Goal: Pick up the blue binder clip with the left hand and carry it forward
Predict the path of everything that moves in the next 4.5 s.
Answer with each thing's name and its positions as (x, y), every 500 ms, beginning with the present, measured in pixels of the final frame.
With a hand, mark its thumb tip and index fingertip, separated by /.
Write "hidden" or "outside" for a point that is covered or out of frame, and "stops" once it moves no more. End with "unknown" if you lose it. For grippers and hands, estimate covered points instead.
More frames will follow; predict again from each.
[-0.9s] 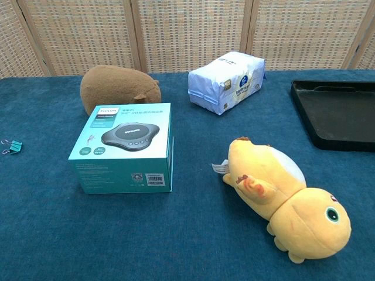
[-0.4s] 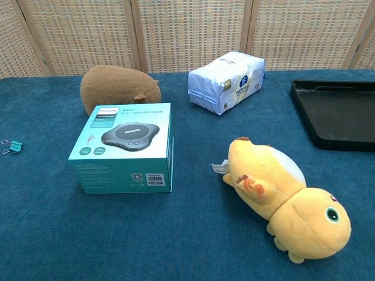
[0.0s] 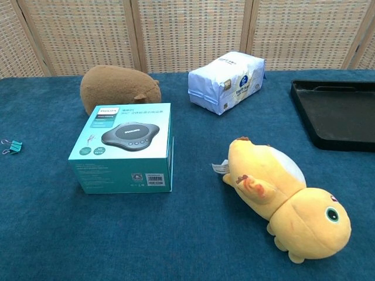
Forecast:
blue binder clip: (13, 147) (13, 147) (13, 147) (13, 147) (11, 148) (16, 116) (68, 86) (109, 112) (129, 124) (132, 125)
left robot hand: outside outside (4, 149)/(13, 134) (12, 155)/(19, 143) (11, 155)/(16, 145) (16, 124)/(22, 113) (67, 95)/(76, 81) (107, 122)/(117, 108) (123, 130)/(144, 96) (71, 96)/(93, 32)

